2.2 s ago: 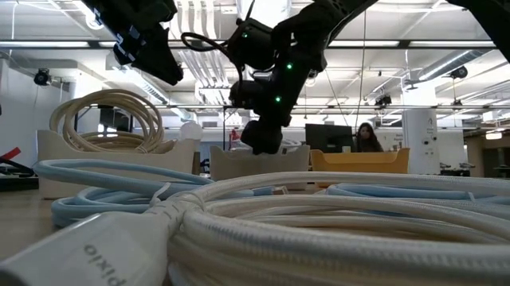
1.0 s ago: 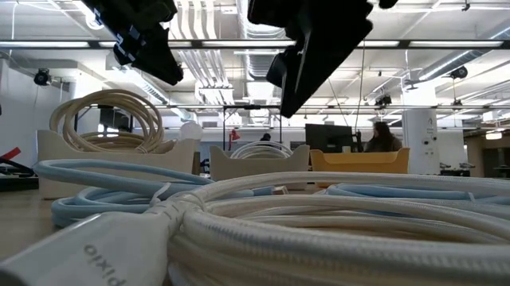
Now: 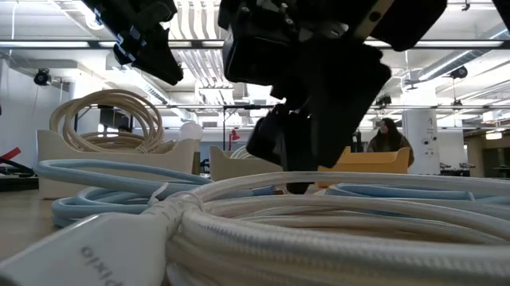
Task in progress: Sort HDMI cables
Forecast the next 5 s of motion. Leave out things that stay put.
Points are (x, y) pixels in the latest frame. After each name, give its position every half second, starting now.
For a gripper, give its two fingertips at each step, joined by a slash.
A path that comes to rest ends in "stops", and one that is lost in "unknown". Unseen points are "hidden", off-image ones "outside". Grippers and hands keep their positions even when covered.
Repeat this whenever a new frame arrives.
white coiled HDMI cable: (307, 237) (314, 237) (321, 238) (317, 235) (331, 204) (348, 197) (335, 204) (329, 203) (324, 202) (314, 169) (310, 118)
loosely coiled blue HDMI cable: (145, 199) (145, 199) (145, 199) (145, 199) (145, 199) (152, 195) (162, 191) (163, 190) (165, 190) (165, 181) (203, 168)
robot's right gripper: (319, 164)/(296, 188) (304, 179)/(303, 179) (323, 169)/(319, 174) (328, 175)/(307, 191) (327, 210)/(319, 216) (297, 183)/(297, 183) (304, 169)/(301, 171) (319, 190)/(308, 193) (303, 211)/(296, 209) (291, 153)/(291, 153) (287, 100)/(287, 100)

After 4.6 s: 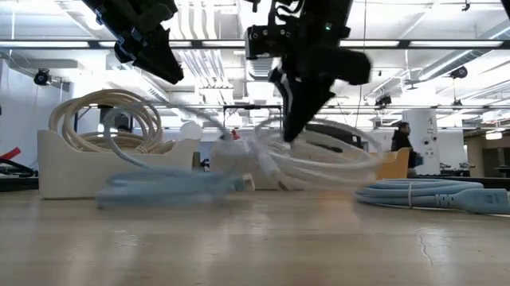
white coiled HDMI cable: (307, 154) (311, 109) (374, 127) (379, 146) (296, 130) (269, 136) (258, 146) (258, 152) stops
loosely coiled blue HDMI cable: (166, 176) (212, 166) (247, 177) (259, 187) stops
blue coiled HDMI cable: (427, 195) (425, 195) (425, 195) (412, 194) (358, 192) stops
robot's left gripper: (175, 80)/(181, 77) (176, 79)/(182, 76) (174, 88)/(181, 86) (178, 86)/(184, 83) (184, 81)/(190, 77) (186, 79)/(193, 75) (183, 86)/(190, 82) (183, 85)/(191, 82) (184, 85)/(191, 81) stops
robot's right gripper: (286, 139)/(286, 139) (289, 96)/(288, 96) (342, 147)/(342, 147) (388, 135)/(387, 135) (296, 107)/(296, 107) (260, 96)/(261, 95) (264, 134)/(265, 133) (271, 125)/(274, 121) (314, 132)/(312, 133) (347, 187)/(344, 185) (349, 201)/(349, 199)

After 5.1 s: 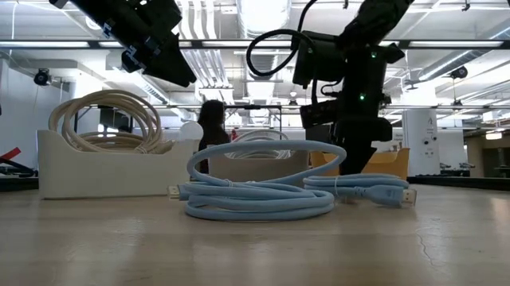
blue coiled HDMI cable: (357, 189) (357, 175) (357, 160) (357, 145) (351, 142) (355, 154) (355, 161) (356, 168) stops
robot's right gripper: (348, 198)/(348, 197) (348, 124)/(348, 124) (354, 101)/(355, 100) (366, 131)/(366, 130) (360, 122)/(360, 121) (365, 144)/(366, 143) (354, 144)/(360, 139) (317, 135)/(321, 139) (287, 113)/(290, 118) (250, 171)/(255, 173) (256, 211)/(258, 207)

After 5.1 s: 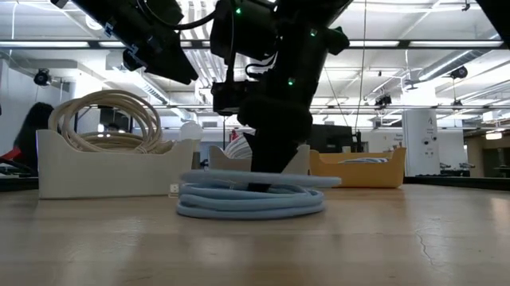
loosely coiled blue HDMI cable: (253, 195) (312, 154) (326, 153) (340, 152) (354, 151) (358, 157) stops
robot's right gripper: (256, 206)/(258, 204) (311, 132)/(311, 132) (353, 82)/(354, 81) (370, 114)/(372, 113) (364, 132)/(370, 129) (360, 129)/(367, 124) (332, 115)/(338, 113) (356, 105)/(358, 106) outside outside outside

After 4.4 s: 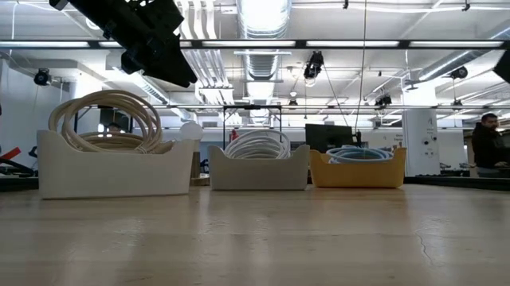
blue coiled HDMI cable: hidden hidden (462, 168) (375, 134) (331, 98) (358, 138) (358, 150) stops
robot's left gripper: (187, 83)/(194, 79) (187, 82)/(195, 78) (187, 82)/(195, 78) (187, 82)/(195, 78) (187, 82)/(195, 78) (187, 82)/(195, 78) (187, 82)/(195, 78) (186, 78)/(194, 75) (173, 61)/(181, 57) (158, 43)/(163, 40) (153, 54)/(156, 50)
robot's right gripper: outside outside outside (356, 124)/(356, 124) (342, 85)/(343, 85) (370, 120)/(371, 119) (364, 144)/(368, 141) (354, 113)/(360, 109) (366, 77)/(370, 76) (366, 68)/(367, 69) (375, 30)/(371, 35)

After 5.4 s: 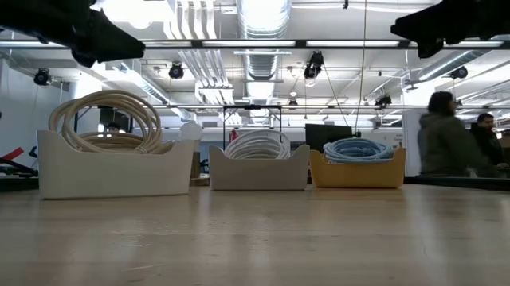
robot's left gripper: (141, 53)/(143, 47) (131, 43)/(133, 36) (123, 50)/(124, 43) (124, 58)/(124, 51) (129, 68)/(128, 61) stops
robot's right gripper: (395, 25)/(391, 29) (413, 21)/(409, 26) (419, 21)/(413, 26) (418, 34)/(412, 39) (414, 57)/(409, 60) (410, 65)/(405, 68) stops

